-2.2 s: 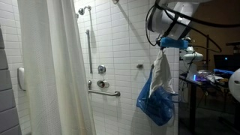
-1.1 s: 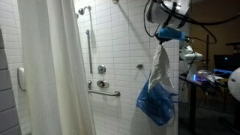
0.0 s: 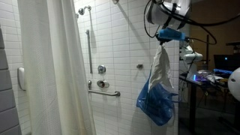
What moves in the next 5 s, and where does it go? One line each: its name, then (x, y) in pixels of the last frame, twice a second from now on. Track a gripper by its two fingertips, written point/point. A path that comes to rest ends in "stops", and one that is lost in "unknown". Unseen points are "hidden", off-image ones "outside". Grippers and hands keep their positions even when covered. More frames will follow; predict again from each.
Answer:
white cloth: (160, 69) (168, 67) (167, 65) (163, 62) (161, 59) (161, 55) (158, 56) (154, 56) (151, 56) (149, 57) (154, 56)
gripper: (161, 45)/(160, 45) (167, 43)/(167, 43) (167, 41)/(167, 41) (160, 39)/(160, 39) (163, 37)/(162, 37) (160, 34)/(160, 34) (156, 35)/(155, 35) (153, 34)/(153, 34) (148, 34)/(148, 34) (149, 34)/(149, 34) (153, 33)/(152, 33)

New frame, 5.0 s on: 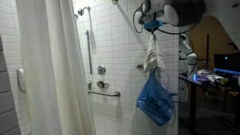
white cloth: (154, 56) (153, 55) (153, 55) (153, 55) (153, 55) (152, 55) (151, 55) (146, 54) (143, 51) (141, 50) (139, 50)
gripper: (153, 33)/(152, 33) (152, 33)/(152, 33) (152, 33)/(152, 33) (152, 33)/(152, 33) (152, 33)/(152, 33) (152, 33)/(152, 33) (150, 33)/(149, 33) (146, 32)/(146, 32) (144, 29)/(143, 29) (140, 27)/(139, 27) (138, 28)/(138, 28)

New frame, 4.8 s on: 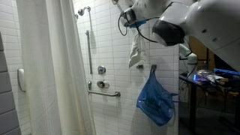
white cloth: (138, 50) (140, 50) (141, 52) (140, 55) (141, 57) (141, 59) (140, 60) (139, 61) (139, 63) stops
gripper: (138, 28)/(138, 28) (139, 29)/(139, 29) (140, 31)/(140, 31) (141, 35)/(140, 35) (141, 38)/(140, 38) (137, 40)/(137, 40) (138, 41)/(138, 42) (138, 43)/(137, 43) (137, 44)/(137, 45) stops

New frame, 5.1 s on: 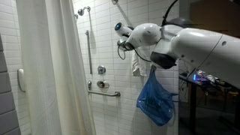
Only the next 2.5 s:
white cloth: (139, 63) (139, 66) (139, 69) stops

